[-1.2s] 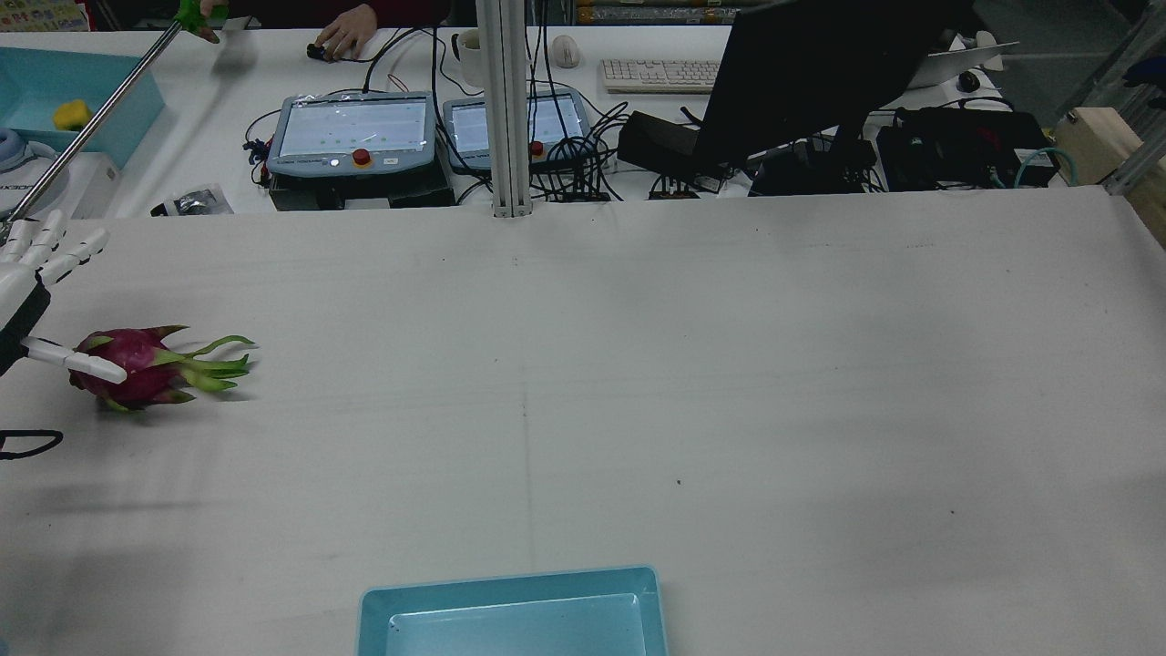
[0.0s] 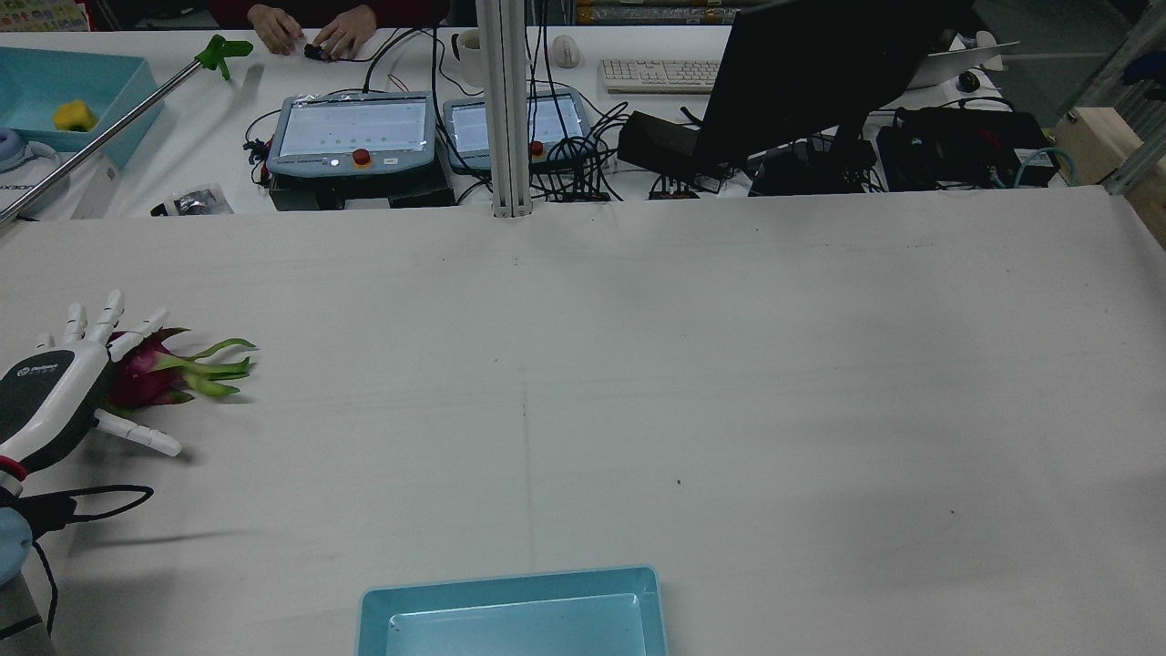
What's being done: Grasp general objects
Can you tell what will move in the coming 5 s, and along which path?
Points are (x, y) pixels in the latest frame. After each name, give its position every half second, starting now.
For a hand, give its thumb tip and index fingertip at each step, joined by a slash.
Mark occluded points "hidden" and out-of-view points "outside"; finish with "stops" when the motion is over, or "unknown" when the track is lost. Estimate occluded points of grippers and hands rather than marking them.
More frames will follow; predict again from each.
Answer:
white five-fingered robot hand: (179, 450)/(164, 313) (182, 432)/(165, 298) (184, 417)/(165, 287) (187, 415)/(163, 290) (189, 402)/(165, 281) (188, 397)/(166, 275) (188, 400)/(165, 279) (190, 403)/(165, 285) (192, 403)/(172, 293) (198, 384)/(175, 341) (191, 373)/(162, 343)

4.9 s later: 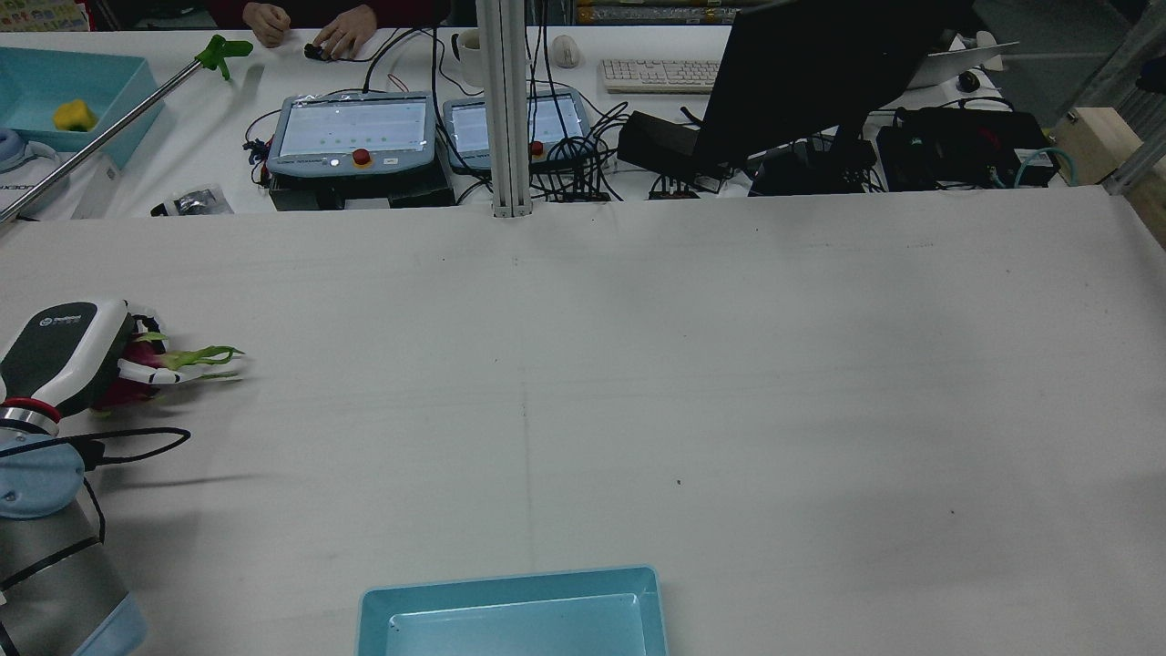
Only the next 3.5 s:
pink dragon fruit: (131, 364) (127, 349) (196, 276) (345, 332) (407, 394) (469, 456) (507, 531) (546, 567)
white five-fingered robot hand: (191, 375)/(162, 344) (188, 349)/(163, 327) (253, 242)/(222, 234) (401, 298)/(374, 287) (463, 339)/(447, 317) (524, 381)/(518, 348) (571, 453)/(567, 421) (611, 500)/(587, 476)

